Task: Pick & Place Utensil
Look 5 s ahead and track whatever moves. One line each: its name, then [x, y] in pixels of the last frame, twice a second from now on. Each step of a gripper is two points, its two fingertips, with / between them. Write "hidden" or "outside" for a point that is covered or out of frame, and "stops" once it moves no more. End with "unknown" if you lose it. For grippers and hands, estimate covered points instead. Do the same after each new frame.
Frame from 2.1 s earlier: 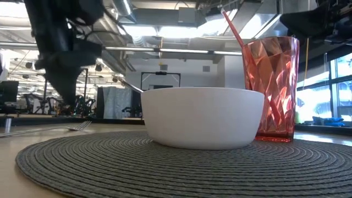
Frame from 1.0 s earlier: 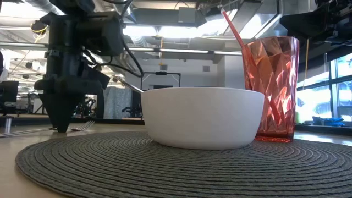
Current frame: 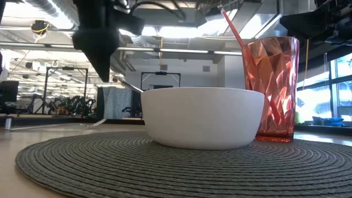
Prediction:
silver fork: [58, 125] [57, 126] [57, 126] [57, 126] [57, 126] [57, 126] [59, 126] [79, 117] [110, 105] [141, 97] [171, 90]
robot's left gripper: [106, 83]/[106, 83] [79, 105]/[79, 105] [84, 106]/[85, 106] [71, 116]/[75, 117] [78, 119]/[81, 121] [74, 128]/[76, 130] [74, 133]/[74, 133] [96, 119]/[96, 119] [130, 83]/[131, 83] [172, 54]/[172, 55] [183, 84]/[183, 84]

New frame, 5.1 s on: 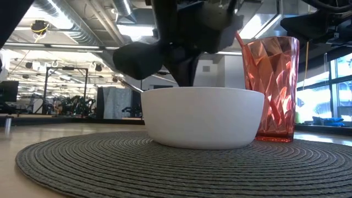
silver fork: [177, 88] [172, 102] [167, 106] stops
robot's left gripper: [186, 88]/[186, 88] [189, 96]/[187, 98] [190, 95]/[187, 97] [192, 81]/[192, 81] outside outside outside [92, 25]/[92, 25] [83, 19]/[83, 19] [80, 38]/[80, 38] [81, 40]/[81, 40]
robot's right gripper: [284, 23]/[282, 24] [284, 23]/[282, 24] [284, 23]/[283, 24] [284, 23]/[282, 24] [288, 20]/[287, 21] [290, 4]/[290, 4] [282, 33]/[282, 33] [282, 34]/[282, 34] [286, 28]/[286, 28] [284, 35]/[284, 35] [280, 41]/[280, 41]

